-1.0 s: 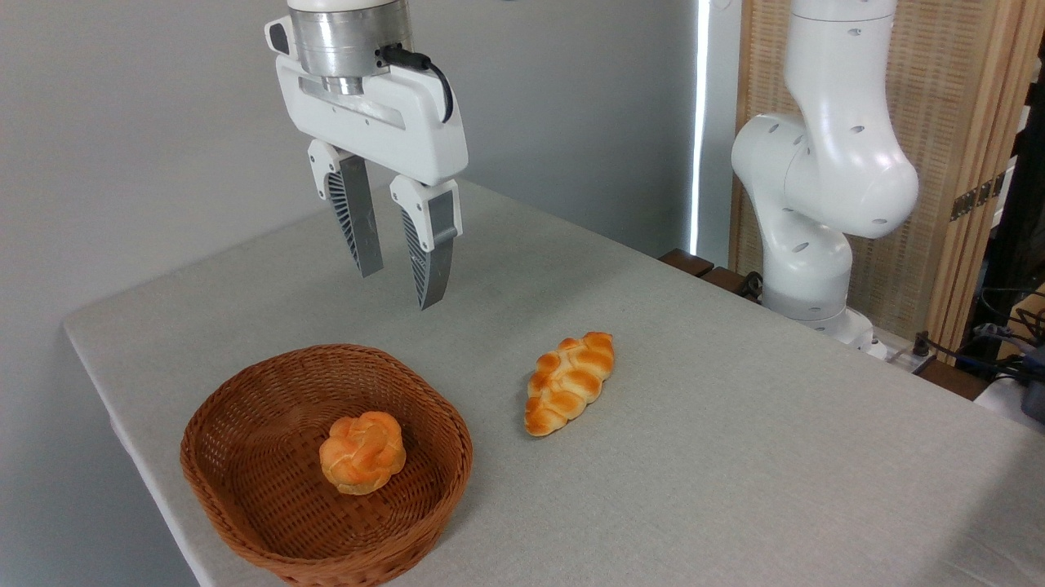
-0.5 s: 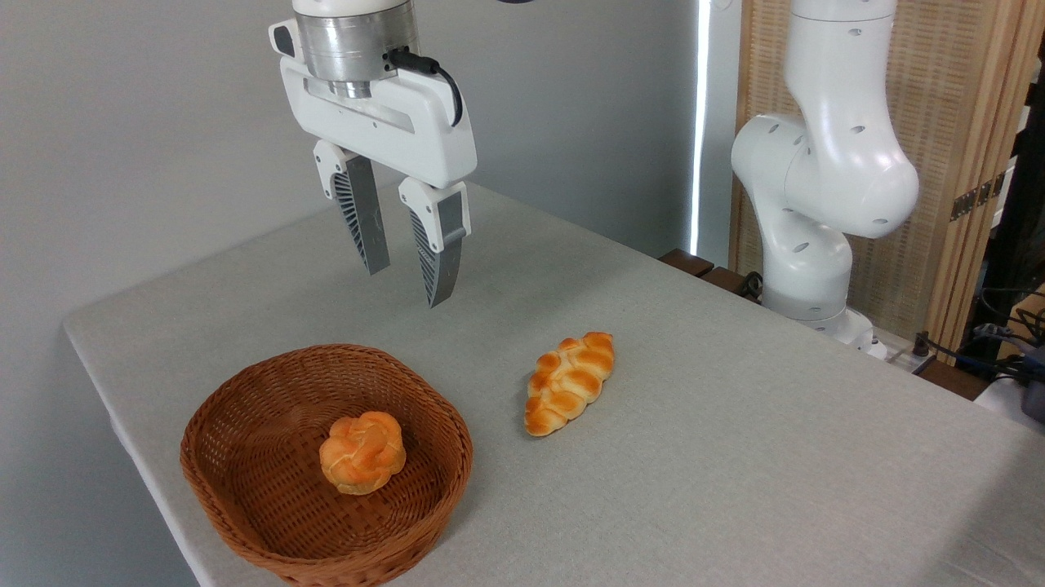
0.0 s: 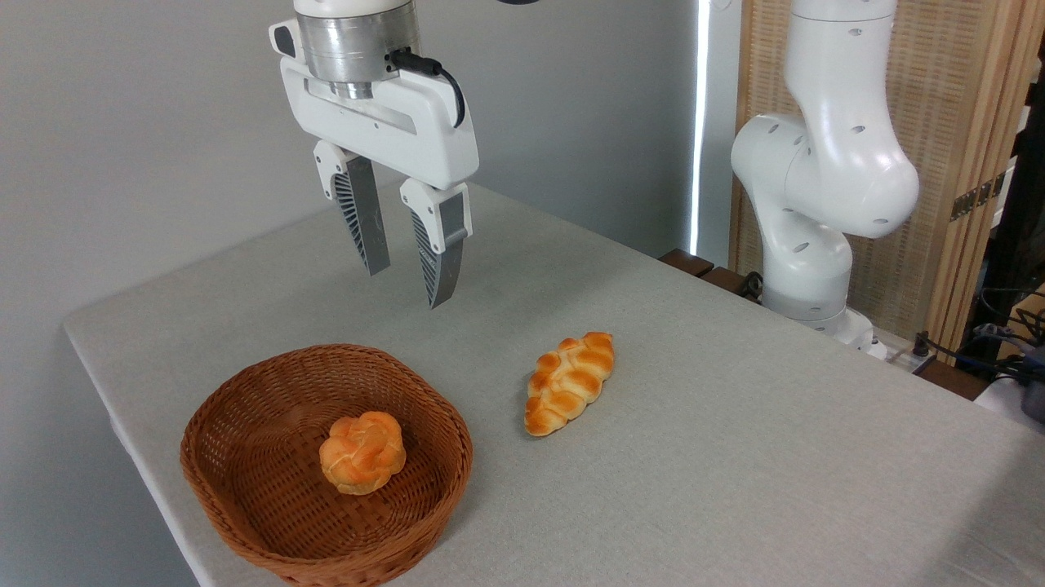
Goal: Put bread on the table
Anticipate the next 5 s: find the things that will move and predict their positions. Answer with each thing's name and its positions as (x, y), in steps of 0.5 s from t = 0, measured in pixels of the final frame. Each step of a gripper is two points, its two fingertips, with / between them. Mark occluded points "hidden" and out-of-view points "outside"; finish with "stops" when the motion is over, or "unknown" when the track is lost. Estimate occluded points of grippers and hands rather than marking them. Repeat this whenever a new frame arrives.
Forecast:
round bread roll: (363, 452) (363, 452) (363, 452) (363, 452) (363, 452) (363, 452) (349, 439) (349, 442) (349, 444) (344, 425) (361, 377)
robot gripper: (377, 271)/(439, 305) (377, 271)/(439, 305) (361, 312)/(422, 348) (345, 353)/(405, 391) (334, 393)/(394, 431) (345, 424)/(402, 459) (340, 437)/(394, 473) (345, 439)/(384, 466) (346, 440)/(382, 466) (348, 424)/(373, 443) (364, 375)/(390, 394)

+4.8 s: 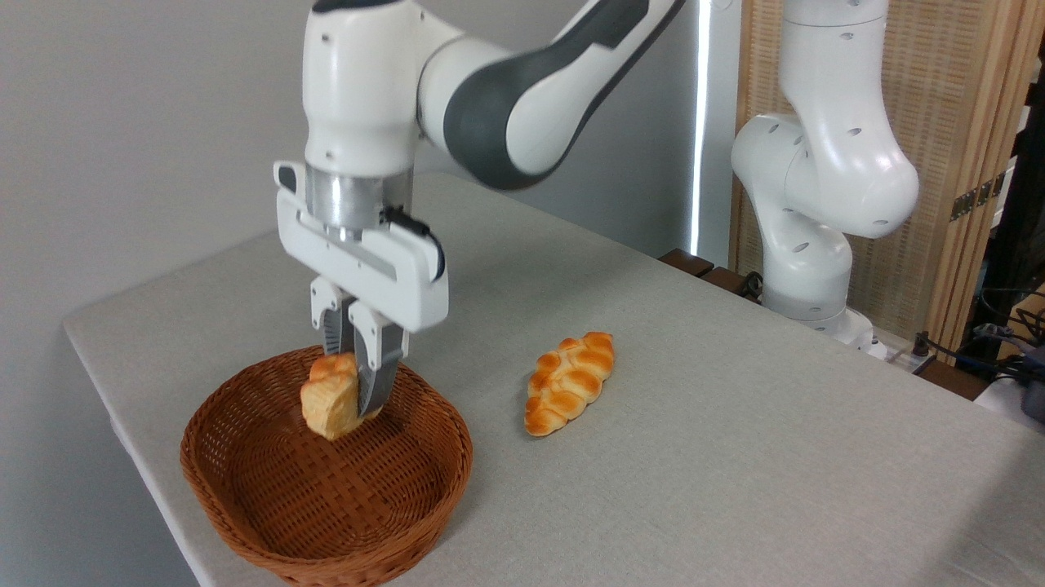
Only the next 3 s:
round bread roll: (340, 396) (394, 348) (442, 312) (465, 325) (486, 335) (497, 356) (492, 367)
robot gripper: (343, 395)/(369, 414) (396, 345)/(421, 363) (443, 307)/(466, 324) (464, 315)/(488, 332) (479, 320)/(505, 339) (474, 315)/(505, 346) (433, 316)/(475, 349)

